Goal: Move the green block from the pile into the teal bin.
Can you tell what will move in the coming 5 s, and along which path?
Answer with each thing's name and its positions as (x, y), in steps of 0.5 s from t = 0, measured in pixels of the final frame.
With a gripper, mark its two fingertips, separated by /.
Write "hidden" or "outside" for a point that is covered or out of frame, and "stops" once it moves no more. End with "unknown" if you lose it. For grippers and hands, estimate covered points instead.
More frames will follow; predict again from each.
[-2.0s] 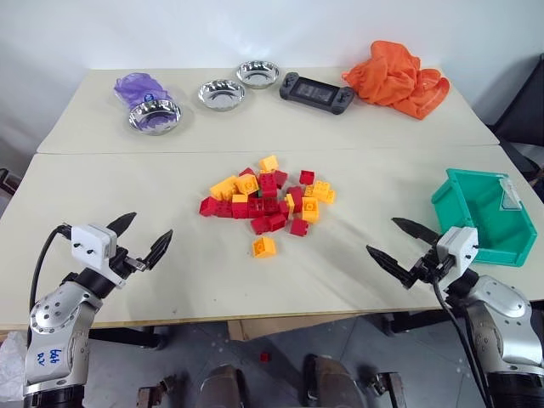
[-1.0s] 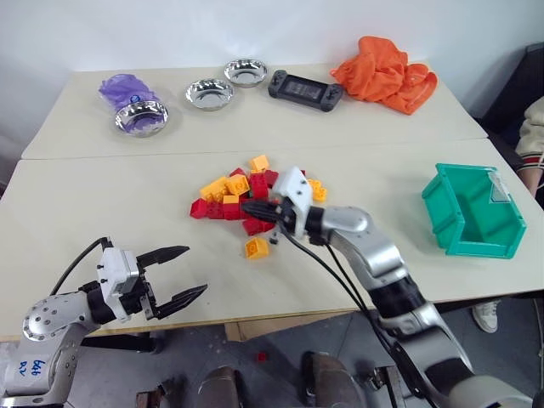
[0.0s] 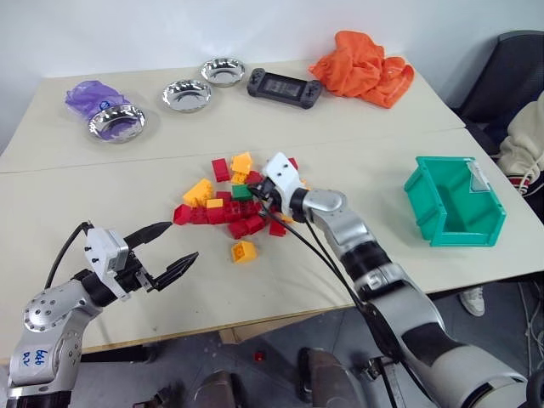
green block: (241, 192) (247, 191) (247, 191) (243, 191) (236, 192) (230, 193) (232, 192) (242, 189) (252, 187) (261, 188) hidden
long yellow block: (198, 193) (204, 191) (204, 191) (200, 191) (196, 192) (192, 193) (195, 192) (206, 191) (217, 190) (224, 184) hidden
square yellow block: (241, 163) (247, 162) (247, 162) (244, 162) (241, 163) (238, 163) (241, 163) (252, 162) (263, 161) (273, 159) (272, 160)
square red block: (220, 170) (226, 169) (226, 169) (223, 169) (220, 170) (217, 170) (220, 170) (231, 169) (242, 167) (251, 165) hidden
long red block: hidden hidden hidden hidden hidden (270, 172) (274, 172) (285, 172) (295, 172) (304, 172) hidden
small red block: (182, 214) (188, 212) (188, 212) (184, 213) (179, 215) (174, 217) (176, 216) (186, 212) (196, 207) (204, 204) (204, 205)
left gripper: (172, 223)/(199, 252) (171, 223)/(197, 252) (171, 223)/(197, 253) (170, 221)/(197, 250) (172, 215)/(199, 244) (174, 208)/(201, 238) (187, 199)/(211, 227) (220, 187)/(237, 211) (252, 174)/(264, 195) (274, 169)/(277, 181) (339, 205)/(339, 218)
right gripper: (247, 189)/(252, 184) (253, 198)/(260, 186) (245, 202)/(256, 180) (240, 201)/(253, 176) (243, 197)/(256, 171) (247, 192)/(260, 167) (268, 197)/(283, 165) (297, 220)/(315, 186) (326, 242)/(348, 207) (357, 244)/(388, 212) (400, 260)/(444, 234)

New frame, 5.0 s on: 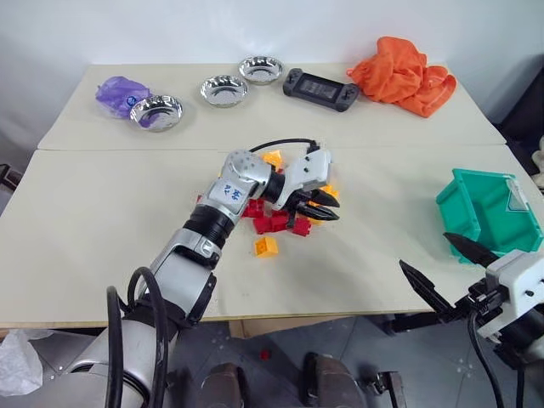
green block: hidden hidden (265, 186) (278, 183) (328, 202) (372, 235) (370, 232) (371, 232) (379, 229) (394, 226) hidden
left gripper: (339, 205)/(339, 218) (295, 185)/(301, 204) (264, 173)/(277, 195) (280, 170)/(286, 190) (333, 186)/(334, 210) (373, 206)/(372, 236) (317, 185)/(318, 224) (247, 201)/(249, 240) (247, 206)/(253, 248) (248, 200)/(257, 240) (242, 193)/(255, 231)
right gripper: (400, 260)/(444, 234) (364, 249)/(401, 216) (322, 231)/(350, 191) (330, 227)/(361, 189) (371, 241)/(410, 209) (412, 257)/(461, 230) (401, 257)/(444, 231) (369, 250)/(399, 224) (365, 234)/(390, 217) (391, 225)/(415, 214) (427, 216)/(455, 207)

